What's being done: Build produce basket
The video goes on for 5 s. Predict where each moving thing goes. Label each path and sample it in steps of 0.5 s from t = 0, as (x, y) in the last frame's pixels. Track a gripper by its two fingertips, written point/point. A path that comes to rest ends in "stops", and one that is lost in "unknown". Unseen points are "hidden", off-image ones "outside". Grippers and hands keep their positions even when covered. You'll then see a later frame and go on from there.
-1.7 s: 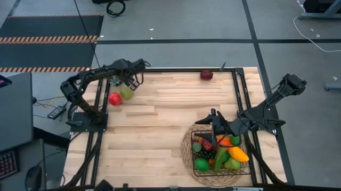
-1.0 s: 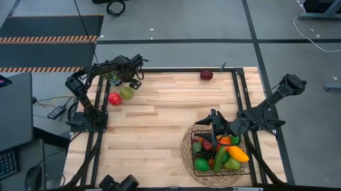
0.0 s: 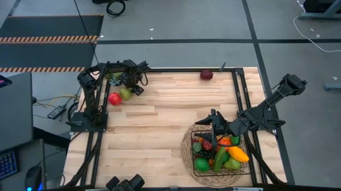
green pear: (126, 93) (147, 98) (168, 104) (190, 109) (198, 130) (205, 146) (205, 146) (198, 149) (197, 147) (197, 147) hidden
robot's left gripper: (128, 89)/(132, 93) (133, 91)/(136, 94) (169, 86)/(171, 91) (196, 106)/(195, 113) (212, 129)/(209, 136) (215, 146)/(211, 152) (216, 142)/(212, 151) (215, 138)/(210, 149) (196, 123)/(193, 133) (175, 114)/(175, 122) (168, 114)/(168, 120)
robot's right gripper: (195, 134)/(195, 124) (195, 134)/(195, 123) (194, 133)/(195, 122) (196, 137)/(196, 126) (210, 137)/(210, 127) (214, 134)/(215, 125) (214, 133)/(215, 124) (214, 133)/(215, 124) (213, 132)/(214, 123) (206, 132)/(206, 121) (191, 141)/(192, 129)

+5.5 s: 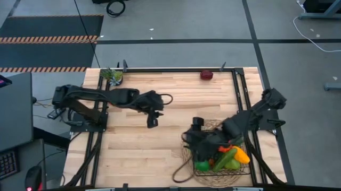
green pear: hidden (201, 149) (215, 166) stops
red pomegranate: hidden (115, 99) (115, 99) (115, 99) (115, 99) (113, 101) (111, 103) (110, 106) stops
robot's left gripper: (163, 110)/(163, 115) (159, 116)/(159, 120) (159, 116)/(159, 120) (158, 112)/(158, 115) (135, 89)/(137, 93) (121, 82)/(128, 88) (110, 89)/(119, 94) (110, 97)/(118, 103) (118, 97)/(124, 103) (125, 91)/(131, 97) (109, 100)/(118, 104)
robot's right gripper: (184, 146)/(185, 134) (194, 144)/(196, 134) (202, 151)/(206, 141) (203, 159)/(209, 149) (192, 142)/(197, 131) (189, 122)/(194, 113) (191, 110)/(197, 102) (194, 112)/(200, 105) (191, 98)/(198, 92) (178, 91)/(186, 84) (156, 97)/(160, 87)

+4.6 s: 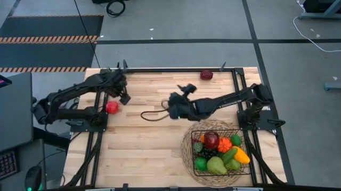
red pomegranate: (112, 107) (112, 107) (112, 107) (112, 107) (112, 108) (114, 108) (119, 105) (133, 99) (140, 101) (142, 104) (145, 105)
robot's left gripper: (121, 93)/(127, 99) (107, 101)/(115, 105) (106, 100)/(115, 104) (103, 101)/(113, 105) (107, 106)/(117, 110) (110, 107)/(118, 112) (114, 103)/(121, 108) (127, 99)/(130, 101) (129, 88)/(131, 89) (137, 98)/(141, 102) (122, 104)/(127, 110)
robot's right gripper: (173, 93)/(179, 85) (156, 99)/(159, 89) (160, 105)/(163, 96) (164, 112)/(166, 103) (165, 112)/(167, 103) (166, 114)/(168, 105) (167, 115)/(168, 107) (175, 114)/(177, 106) (170, 97)/(174, 89) (161, 106)/(164, 96) (158, 110)/(161, 98)

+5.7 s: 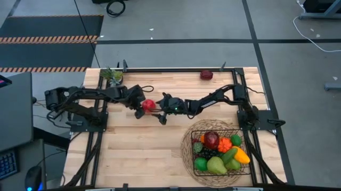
red pomegranate: (148, 106) (154, 104) (156, 103) (169, 95) (193, 96) (218, 114) (234, 131) (235, 137) stops
robot's left gripper: (141, 106)/(144, 112) (148, 107)/(151, 113) (152, 106)/(154, 113) (156, 94)/(158, 99) (161, 91)/(163, 96) (165, 97)/(166, 102) stops
robot's right gripper: (152, 114)/(156, 103) (152, 108)/(156, 98) (153, 107)/(157, 98) (163, 98)/(168, 89) (185, 97)/(189, 88) (216, 114)/(221, 109) (232, 132)/(240, 126) (230, 138)/(239, 130) (217, 125)/(225, 118) (203, 89)/(212, 82) (207, 82)/(212, 71)

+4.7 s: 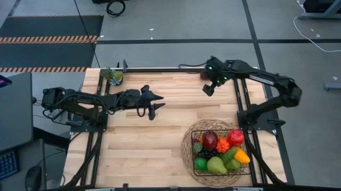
green pear: (216, 166) (216, 166) (216, 166) (216, 166) (216, 166) (217, 165) (217, 164) (216, 163) (215, 159) stops
red pomegranate: (235, 137) (235, 137) (235, 137) (235, 137) (235, 137) (235, 137) (235, 136) (234, 134) (232, 130) stops
dark red apple: (210, 140) (210, 140) (210, 140) (210, 140) (210, 140) (210, 140) (209, 139) (209, 137) (207, 135) stops
green cucumber: (228, 158) (228, 158) (228, 158) (228, 158) (228, 158) (228, 157) (228, 156) (227, 154) (225, 150) stops
black wire basket: (220, 152) (220, 152) (220, 152) (220, 152) (220, 152) (220, 152) (220, 151) (219, 149) (218, 146) stops
robot's right gripper: (204, 90)/(211, 82) (206, 77)/(210, 66) (207, 78)/(212, 68) (193, 77)/(201, 70) (207, 77)/(216, 70) (207, 87)/(216, 80) (206, 84)/(215, 76) (209, 84)/(214, 74) (206, 81)/(211, 71) (207, 80)/(212, 70) (207, 78)/(210, 72)

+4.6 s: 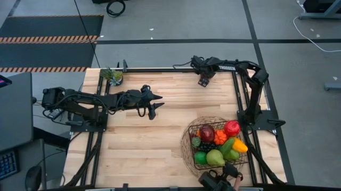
small dark purple fruit: (206, 75) (206, 75) (204, 79) (197, 96) (209, 131) (235, 157) (233, 157) (233, 158) (233, 158) (232, 160) hidden
robot's right gripper: (207, 79)/(212, 70) (207, 78)/(210, 73) (208, 80)/(211, 75) (198, 99)/(203, 94) (211, 133)/(217, 129) (232, 157)/(239, 153) (230, 155)/(240, 146) (237, 168)/(247, 159) (245, 166)/(248, 155) (244, 167)/(247, 156) (246, 170)/(249, 159)

